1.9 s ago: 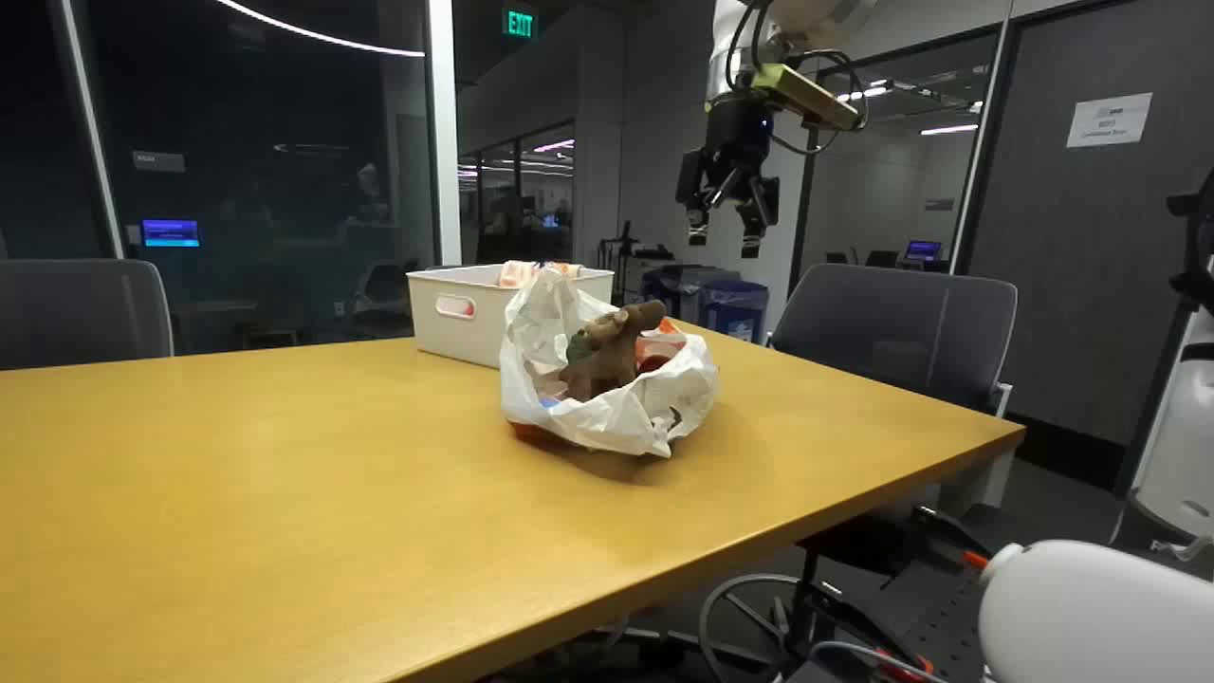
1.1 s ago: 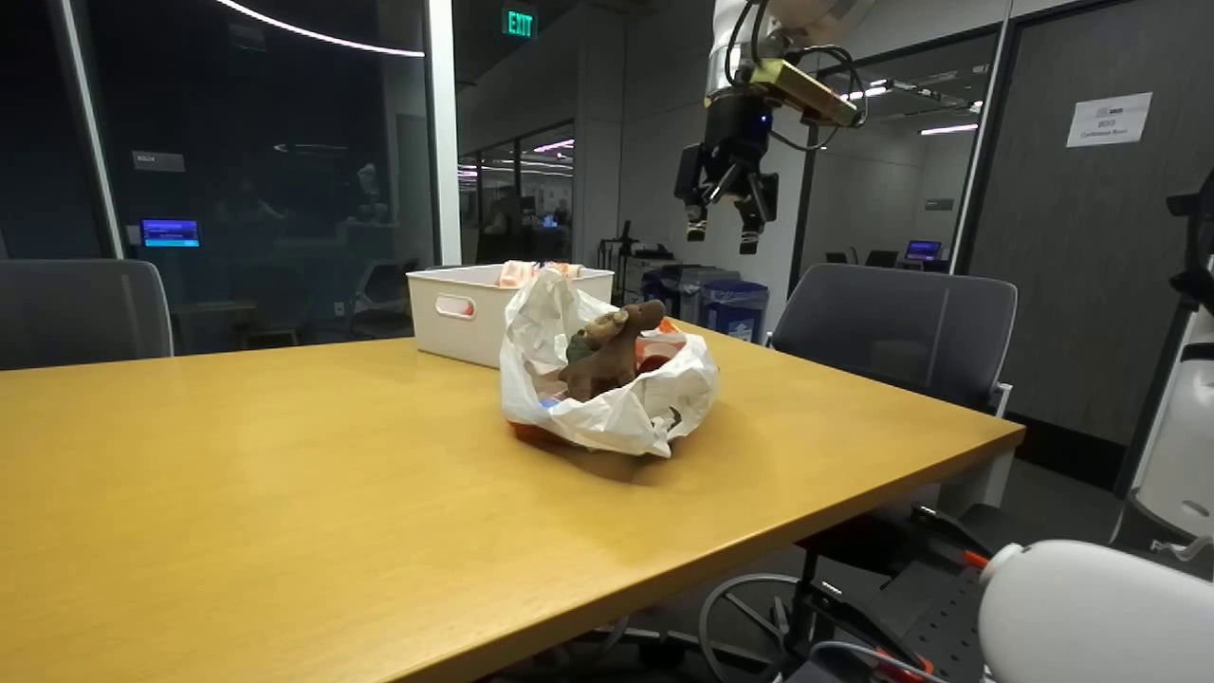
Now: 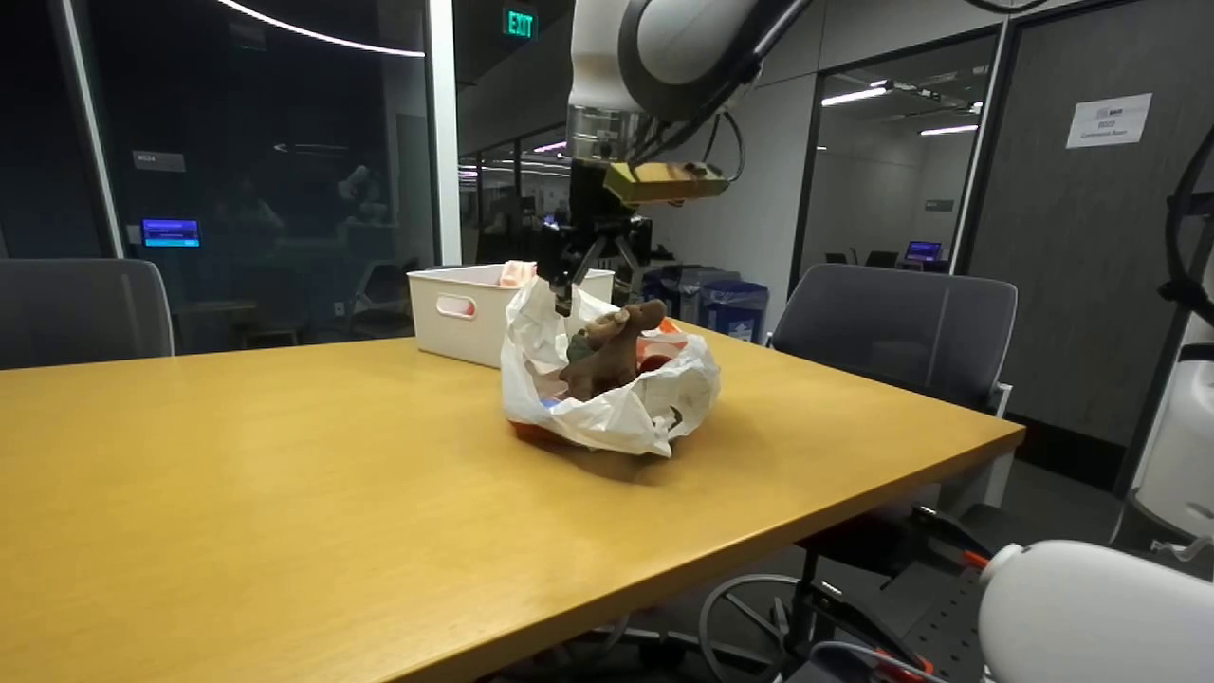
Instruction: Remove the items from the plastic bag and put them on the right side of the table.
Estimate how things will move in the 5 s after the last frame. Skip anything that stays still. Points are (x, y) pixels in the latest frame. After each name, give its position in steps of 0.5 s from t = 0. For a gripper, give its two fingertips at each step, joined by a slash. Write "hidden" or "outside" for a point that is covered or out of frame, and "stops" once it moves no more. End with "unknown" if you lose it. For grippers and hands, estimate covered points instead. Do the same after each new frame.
brown plush moose: (607, 357) (607, 357) (609, 363) (606, 368) (602, 373) (647, 354) (699, 332) (747, 315) (774, 337) (767, 352) (775, 360)
gripper: (619, 298)/(566, 312) (649, 286)/(603, 310) (647, 319)/(603, 343) (641, 348)/(613, 365) (636, 346)/(631, 350) (658, 277)/(653, 279) (731, 211)/(725, 211) (790, 282)/(784, 283) (817, 304)/(812, 305) (804, 321)/(775, 327) (757, 258)/(697, 273)

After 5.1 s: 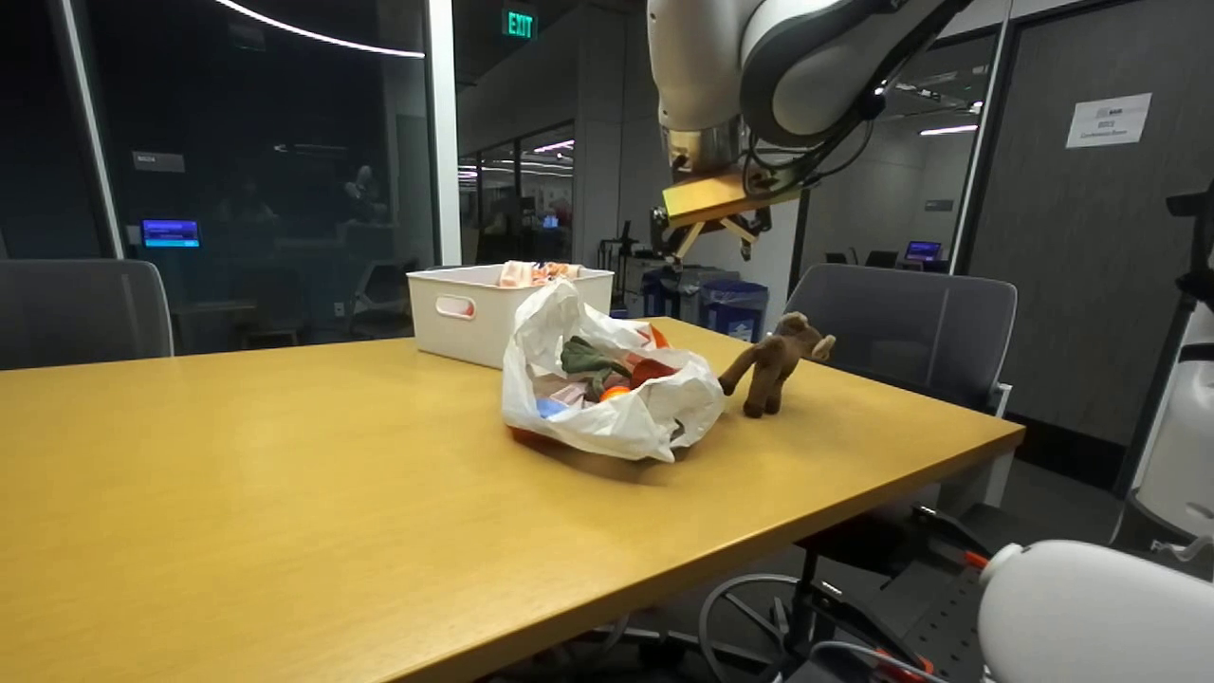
brown plush moose: (776, 360) (791, 376) (791, 376) (791, 376) (791, 376) (791, 376) (791, 376) (791, 376) (791, 376) (791, 376) (811, 389)
red plush radish with green leaves: (618, 368) (618, 368) (618, 368) (619, 372) (620, 377) (617, 373) (609, 361) (619, 345) (666, 321) (714, 298) (749, 346)
gripper: (743, 254)/(683, 269) (638, 278)/(578, 288) (601, 344)/(547, 355) (629, 358)/(580, 374) (631, 372)/(587, 390) (618, 382)/(601, 389) (607, 379)/(603, 381) (597, 301)/(591, 300) (640, 204)/(634, 202) (709, 250)/(702, 250) (760, 286)/(748, 289)

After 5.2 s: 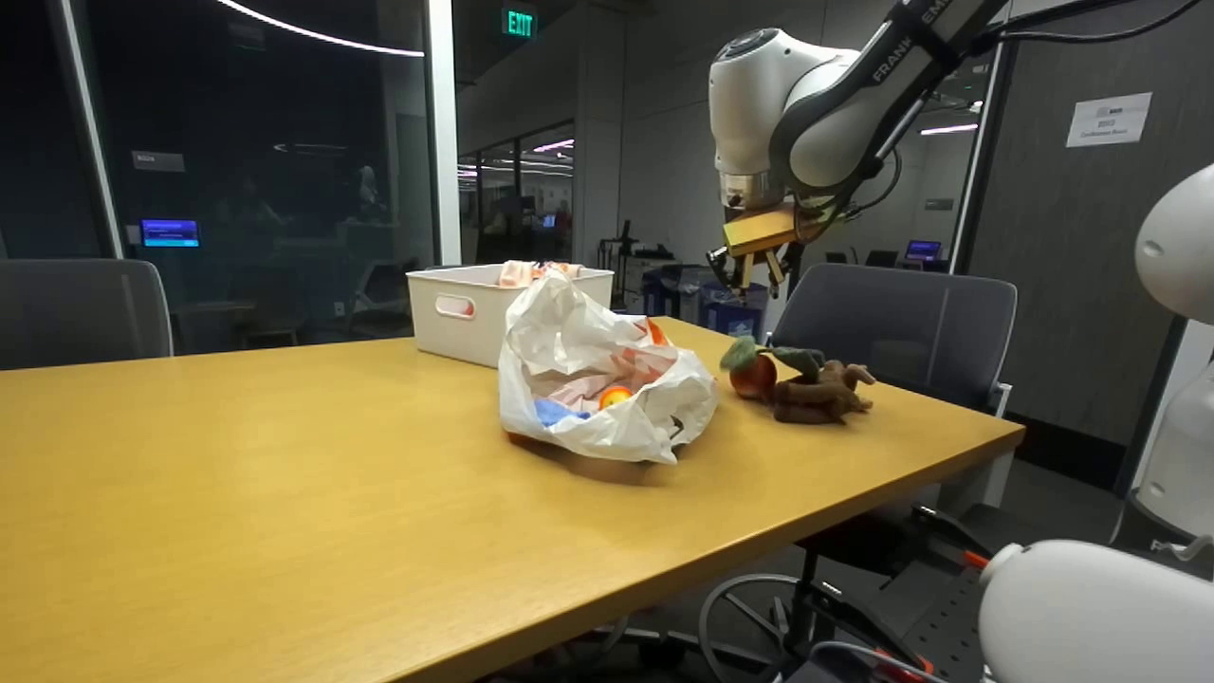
small yellow tub with orange lid: (615, 400) (615, 400) (615, 400) (615, 400) (615, 400) (615, 401) (633, 383) (674, 336) (715, 288) (724, 325) (733, 361)
gripper: (770, 293)/(743, 300) (722, 279)/(667, 286) (646, 319)/(589, 326) (636, 364)/(585, 376) (641, 388)/(592, 401) (637, 406)/(597, 417) (625, 398)/(598, 406) (636, 296)/(607, 298) (728, 284)/(696, 288) (770, 314)/(735, 323) (736, 295)/(683, 305)

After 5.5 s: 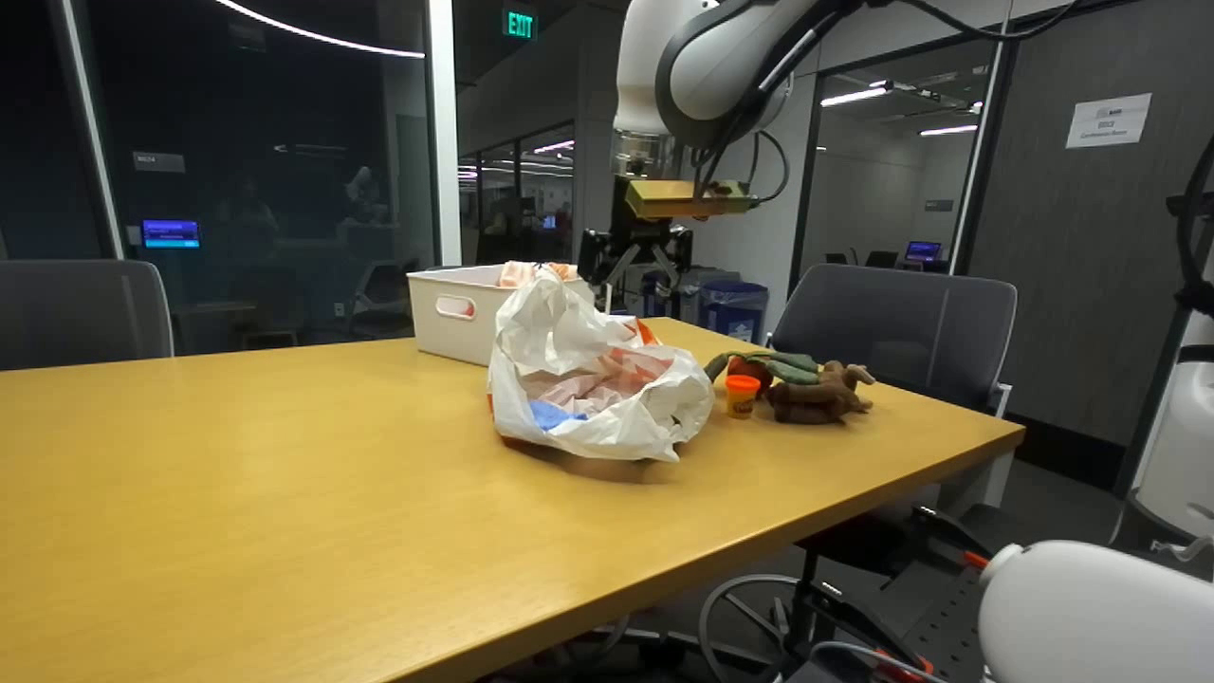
blue sponge: (556, 415) (556, 415) (556, 415) (557, 417) (554, 415) (547, 385) (610, 339) (678, 291) (755, 326) (783, 343) (783, 343)
gripper: (659, 300)/(603, 308) (598, 351)/(543, 356) (595, 395)/(545, 402) (594, 414)/(545, 422) (583, 423)/(558, 428) (570, 393)/(565, 393) (602, 311)/(598, 312) (705, 287)/(701, 288) (782, 309)/(770, 313) (767, 308)/(722, 319) (681, 293)/(620, 293)

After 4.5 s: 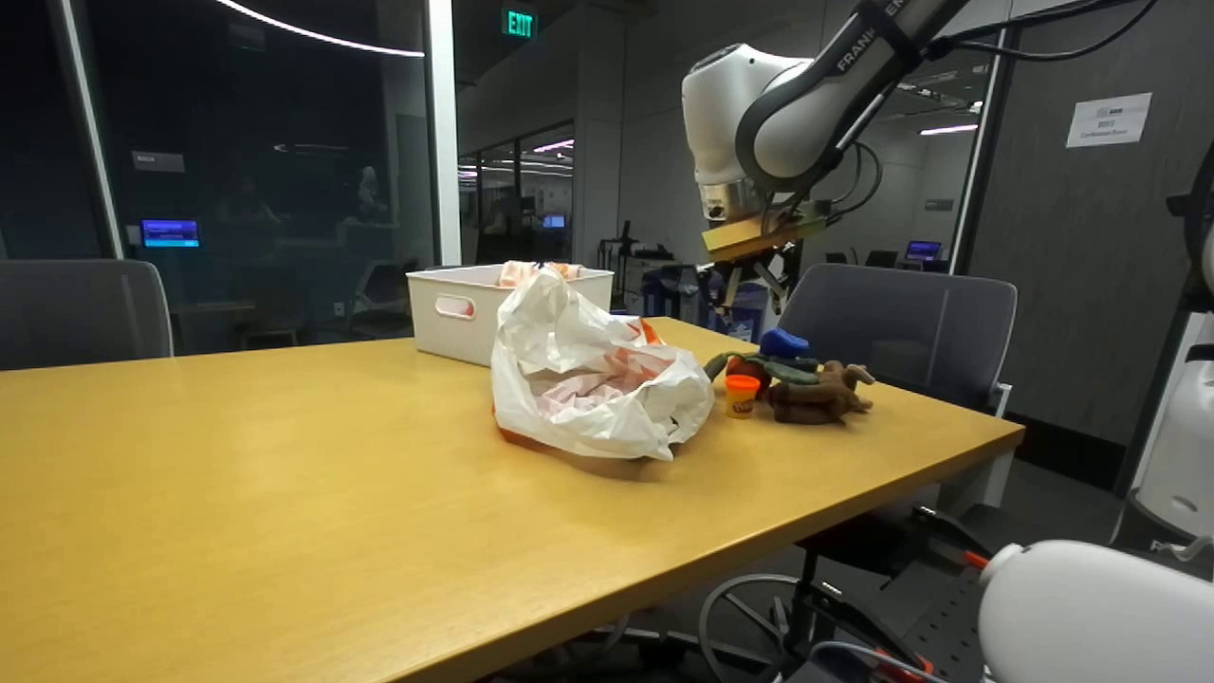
dark grey block: hidden hidden hidden hidden hidden hidden hidden hidden hidden (653, 406) (676, 347)
gripper: (772, 309)/(729, 321) (687, 293)/(627, 294) (605, 309)/(541, 304) (605, 371)/(545, 371) (640, 392)/(580, 391) (660, 401)/(596, 399) (684, 393)/(615, 389) (699, 411)/(629, 410) (690, 428)/(625, 422) (671, 425)/(637, 422) (645, 351)/(624, 348)

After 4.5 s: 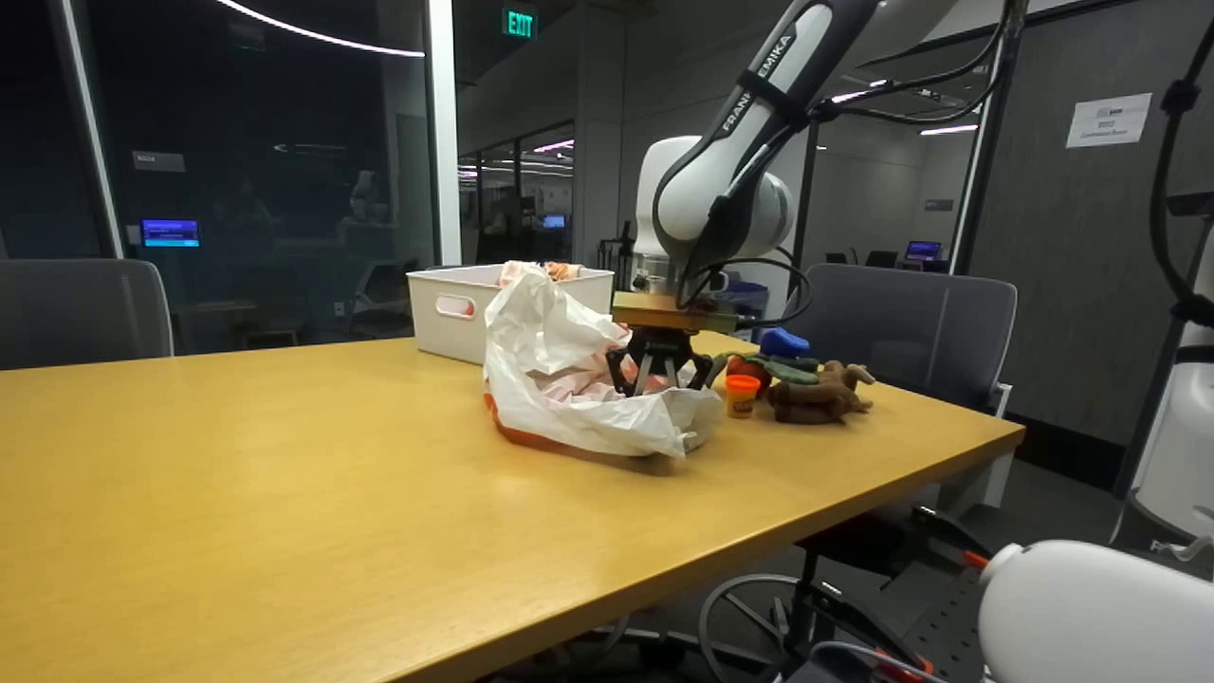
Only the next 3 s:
dark grey block: (653, 406) (677, 342) (702, 279) (752, 313) (734, 353) stops
gripper: (668, 423)/(638, 420) (643, 345)/(623, 342) (711, 278)/(692, 276) (769, 310)/(749, 310) (781, 310)/(731, 311) (785, 288)/(720, 290) (818, 253)/(743, 261)

